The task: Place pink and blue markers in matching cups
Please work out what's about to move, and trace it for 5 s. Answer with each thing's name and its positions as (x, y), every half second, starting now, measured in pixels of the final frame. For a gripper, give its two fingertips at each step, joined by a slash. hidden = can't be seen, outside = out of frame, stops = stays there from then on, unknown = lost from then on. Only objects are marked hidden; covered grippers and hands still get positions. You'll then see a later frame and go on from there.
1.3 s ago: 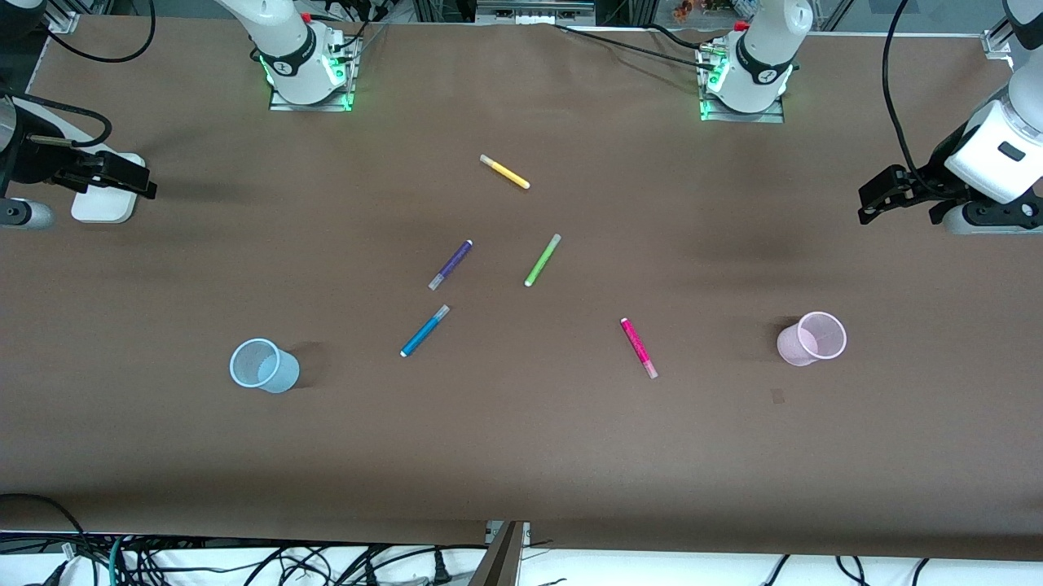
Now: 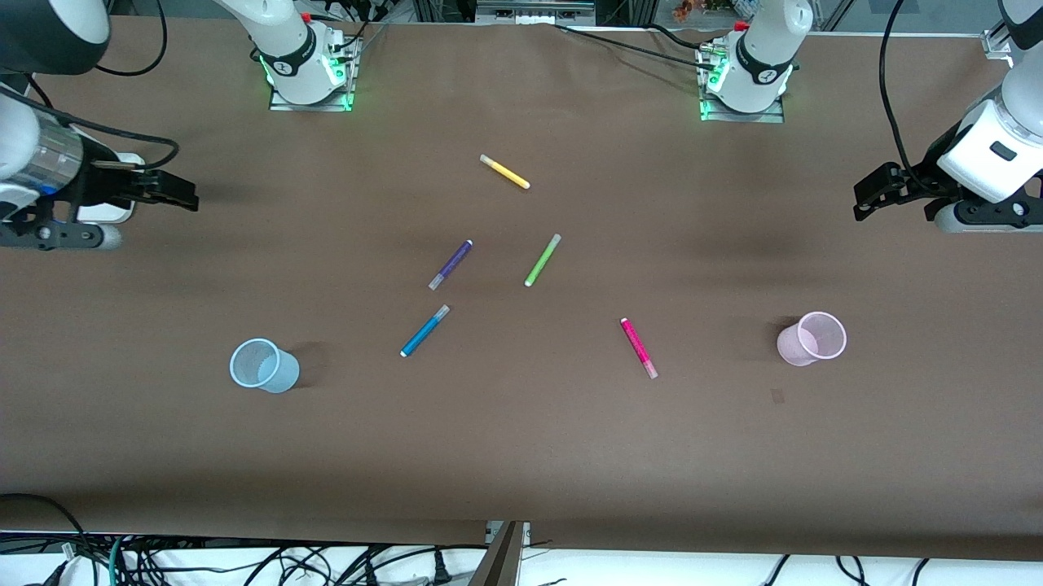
blue marker: (424, 332) (424, 332) (424, 332) (424, 332) (424, 332) (424, 332) (426, 337) (383, 337) (310, 332) (277, 335) (264, 339)
robot's left gripper: (857, 215)/(923, 214) (857, 214)/(922, 214) (842, 225)/(905, 225) (777, 256)/(835, 258) (690, 291)/(741, 285) (604, 303)/(649, 290) (604, 321)/(646, 307) (601, 333)/(640, 316) (607, 331)/(630, 321) (628, 338)/(644, 331) (634, 341)/(641, 338)
robot's right gripper: (133, 204)/(194, 205) (211, 238)/(270, 244) (292, 283)/(341, 294) (351, 311)/(395, 325) (382, 327)/(420, 344) (411, 327)/(445, 344) (427, 339)/(435, 343) (388, 341)/(395, 344) (300, 333)/(307, 336) (273, 338)/(277, 342) (261, 338)/(263, 343)

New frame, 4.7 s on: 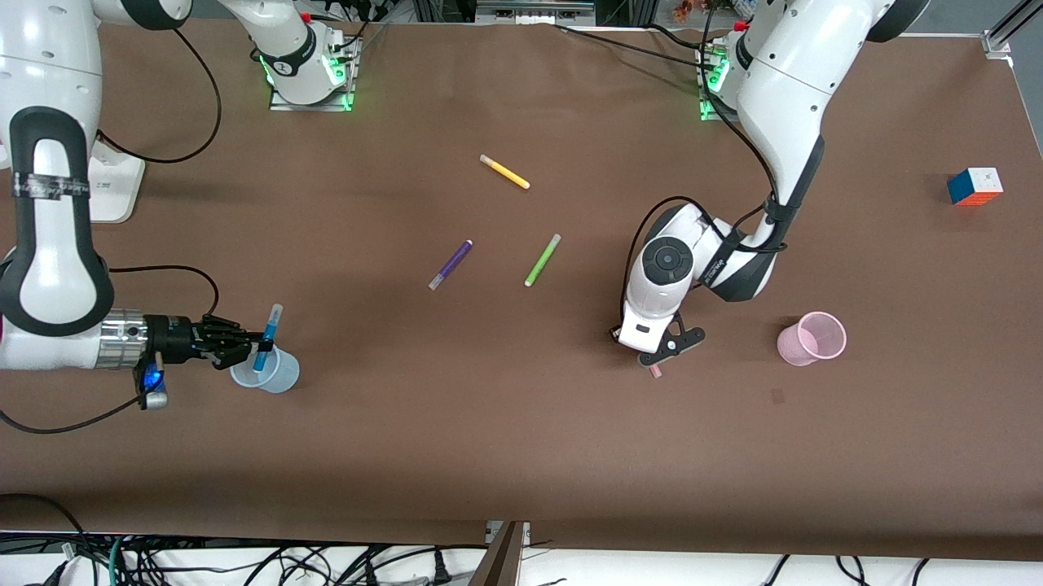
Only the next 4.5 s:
blue marker: (267, 337) (261, 340) (264, 364) stops
pink marker: (642, 348) (659, 356) (699, 342) (772, 325) (826, 318) (806, 327) (816, 328) stops
robot's left gripper: (633, 338)/(640, 335) (648, 343)/(655, 339) (690, 337)/(697, 332) (761, 321)/(768, 315) (819, 312)/(823, 305) (811, 315)/(818, 303) (816, 324)/(836, 290) (830, 305)/(871, 285) (856, 310)/(912, 309) (857, 275)/(925, 281)
robot's right gripper: (269, 339)/(271, 344) (256, 335)/(259, 343) (242, 328)/(251, 353) (153, 303)/(195, 316) (78, 206)/(140, 216) (108, 205)/(165, 213) (101, 199)/(162, 206) (107, 197)/(169, 203) (104, 196)/(167, 203) (94, 195)/(156, 203)

